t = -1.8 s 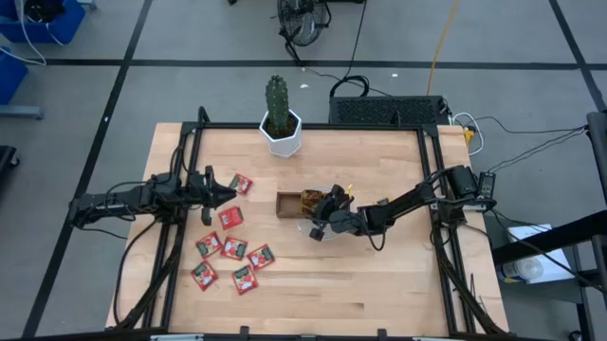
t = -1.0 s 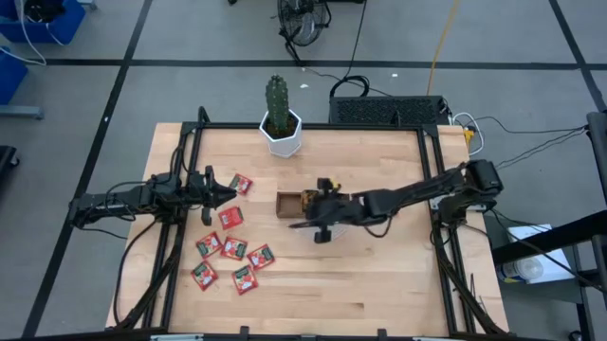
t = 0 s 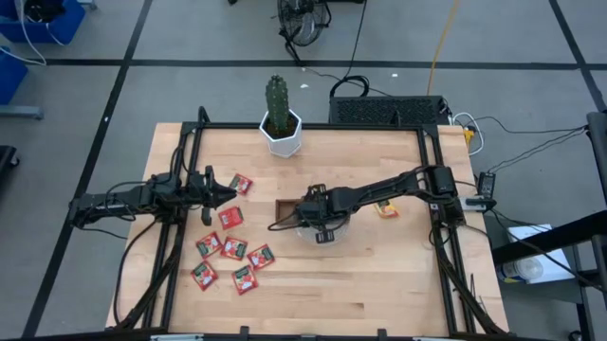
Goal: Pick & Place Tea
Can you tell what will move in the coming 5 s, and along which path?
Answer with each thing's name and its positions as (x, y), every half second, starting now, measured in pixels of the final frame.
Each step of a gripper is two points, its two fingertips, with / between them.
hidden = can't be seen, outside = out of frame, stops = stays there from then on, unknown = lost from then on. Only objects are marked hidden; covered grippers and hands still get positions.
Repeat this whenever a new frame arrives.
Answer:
yellow tea packet: (385, 208) (385, 208) (385, 208) (385, 208) hidden hidden hidden hidden hidden hidden (309, 199)
robot's right gripper: (313, 215)/(313, 215) (310, 207)/(310, 207) (308, 202)/(308, 202) (309, 207)/(309, 207) (333, 190)/(333, 190) (373, 209)/(384, 197) (383, 217)/(394, 208) (382, 219)/(390, 213) (371, 208)/(372, 208) (326, 201)/(326, 201) (310, 203)/(310, 202)

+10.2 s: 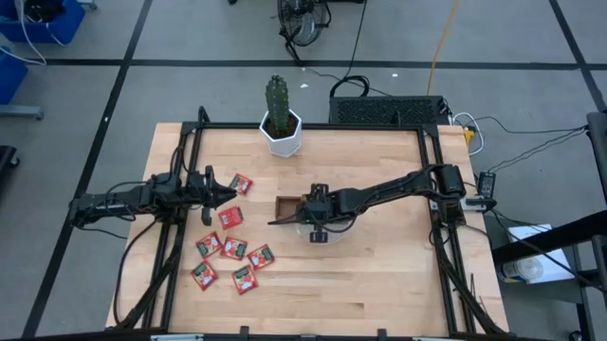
robot's left gripper: (237, 191)/(237, 194) (237, 191)/(237, 194) (237, 191)/(237, 194) (237, 191)/(237, 194) (237, 191)/(237, 194) (237, 191)/(237, 194) (236, 187)/(236, 191) (230, 181)/(230, 184) stops
robot's right gripper: (307, 214)/(307, 214) (304, 212)/(304, 212) (330, 204)/(330, 204) (355, 190)/(355, 190) (370, 183)/(370, 183) stops

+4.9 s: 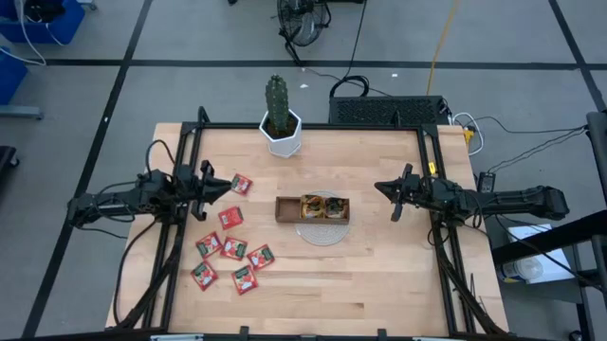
robot's left gripper: (232, 183)/(232, 186) (249, 178)/(251, 186) (242, 185)/(251, 197) (235, 179)/(244, 186) (247, 184)/(255, 190) (244, 184)/(252, 192) (238, 189)/(247, 197) (232, 193)/(241, 200) (236, 195)/(245, 203) (236, 199)/(244, 205) (238, 202)/(238, 203)

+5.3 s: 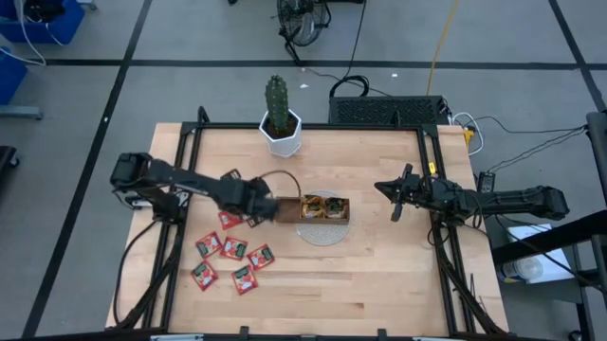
robot's left gripper: (247, 194)/(248, 195) (285, 204)/(286, 205) (287, 202)/(288, 206) (286, 199)/(288, 209) (286, 199)/(288, 210) (286, 194)/(290, 208) (291, 195)/(291, 201) (286, 212)/(286, 212) (288, 216)/(288, 216) (286, 204)/(286, 204) (291, 208)/(291, 209)

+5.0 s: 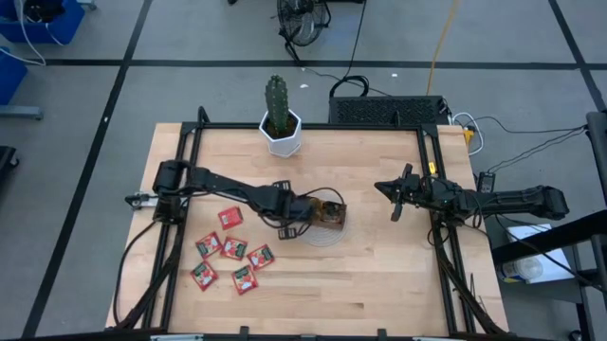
red tea packet: (234, 248) (234, 248) (234, 248) (234, 248) hidden hidden hidden hidden hidden hidden (258, 254)
red tea packet: (261, 257) (261, 257) (261, 257) (261, 257) (261, 257) (261, 257) (261, 258) (262, 258) (265, 260) (268, 262) (271, 264)
robot's left gripper: (291, 208)/(291, 209) (274, 208)/(275, 212) (231, 217)/(238, 231) (227, 239)/(236, 250) (224, 241)/(233, 251) (233, 244)/(239, 255) (246, 245)/(243, 257) (240, 251)/(237, 263) (245, 244)/(241, 259) (255, 239)/(257, 253) (253, 232)/(254, 247)

